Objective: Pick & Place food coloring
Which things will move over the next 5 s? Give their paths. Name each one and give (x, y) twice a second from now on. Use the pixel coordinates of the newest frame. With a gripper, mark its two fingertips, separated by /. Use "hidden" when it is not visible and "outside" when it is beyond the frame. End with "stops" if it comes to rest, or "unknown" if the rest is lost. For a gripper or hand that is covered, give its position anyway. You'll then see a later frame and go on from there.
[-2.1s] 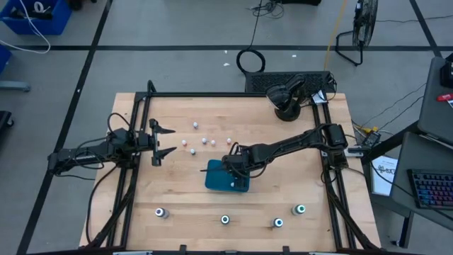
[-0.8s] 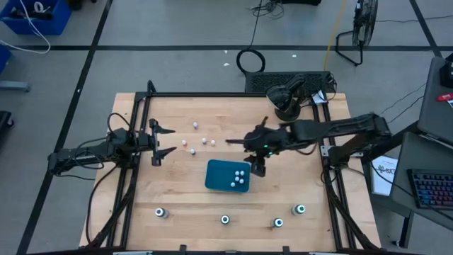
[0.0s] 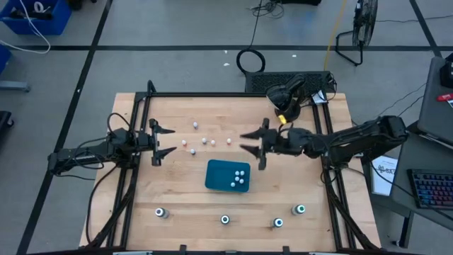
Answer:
robot's right gripper: (239, 143)/(241, 135) (240, 117)/(244, 109) (230, 124)/(232, 117) (228, 140)/(230, 131) (227, 148)/(229, 138) (227, 147)/(229, 138) (228, 142)/(228, 140) (228, 141)/(228, 139) (225, 165)/(225, 163) (225, 174)/(225, 172) (225, 174)/(225, 172)

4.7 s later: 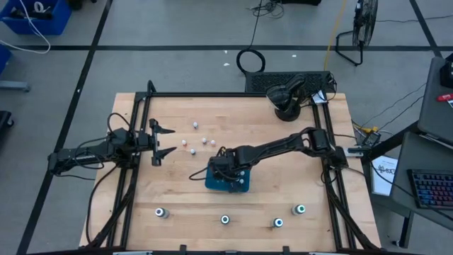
robot's right gripper: (225, 175)/(225, 172) (225, 174)/(225, 172) (226, 176)/(225, 172) (226, 168)/(226, 163) (240, 156)/(240, 150) (261, 149)/(261, 143) (278, 131)/(279, 127) (283, 125)/(285, 121) stops

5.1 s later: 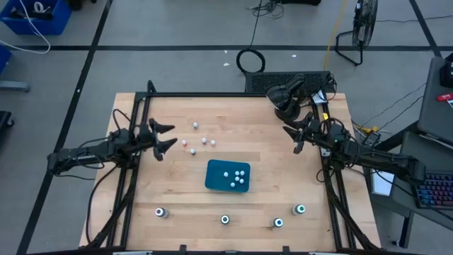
robot's left gripper: (176, 127)/(178, 138) (173, 120)/(179, 129) (176, 130)/(185, 139) (177, 136)/(186, 145) (181, 138)/(189, 148) (183, 138)/(188, 146) (185, 141)/(186, 144) (194, 139)/(196, 142) (213, 155)/(214, 158) (216, 167)/(216, 170) (217, 169)/(217, 173)

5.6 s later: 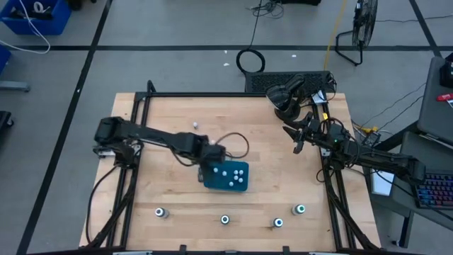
robot's left gripper: (208, 155)/(210, 166) (189, 148)/(192, 157) (193, 147)/(196, 156) (193, 146)/(197, 154) (193, 147)/(196, 155) (192, 147)/(196, 155) (195, 150)/(196, 152) (199, 152)/(200, 155) (214, 163)/(214, 166) (212, 177)/(212, 180) (212, 174)/(212, 178)

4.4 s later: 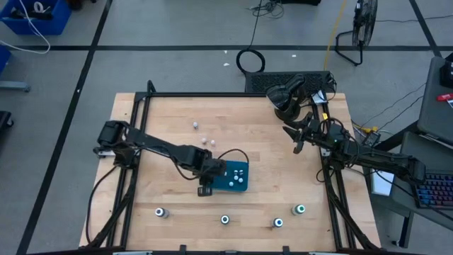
robot's left gripper: (212, 176)/(212, 179) (212, 174)/(212, 177) (211, 173)/(212, 181) (214, 171)/(214, 179) (205, 155)/(206, 163) (196, 126)/(198, 133) (194, 119)/(199, 126) (195, 124)/(199, 131) (195, 124)/(199, 130) (196, 126)/(198, 129) (203, 136)/(203, 139)

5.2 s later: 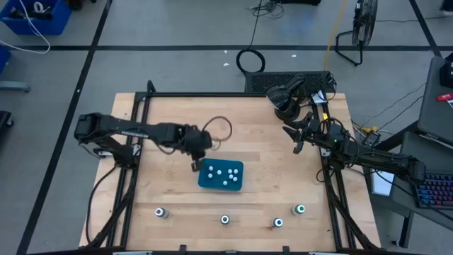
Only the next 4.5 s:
robot's left gripper: (205, 149)/(206, 152) (204, 160)/(205, 163) (215, 162)/(215, 165) (217, 164)/(217, 167) (218, 165)/(219, 168) (217, 167)/(218, 170) (218, 165)/(219, 172) (222, 163)/(222, 170) (209, 138)/(210, 145) (201, 134)/(203, 143)

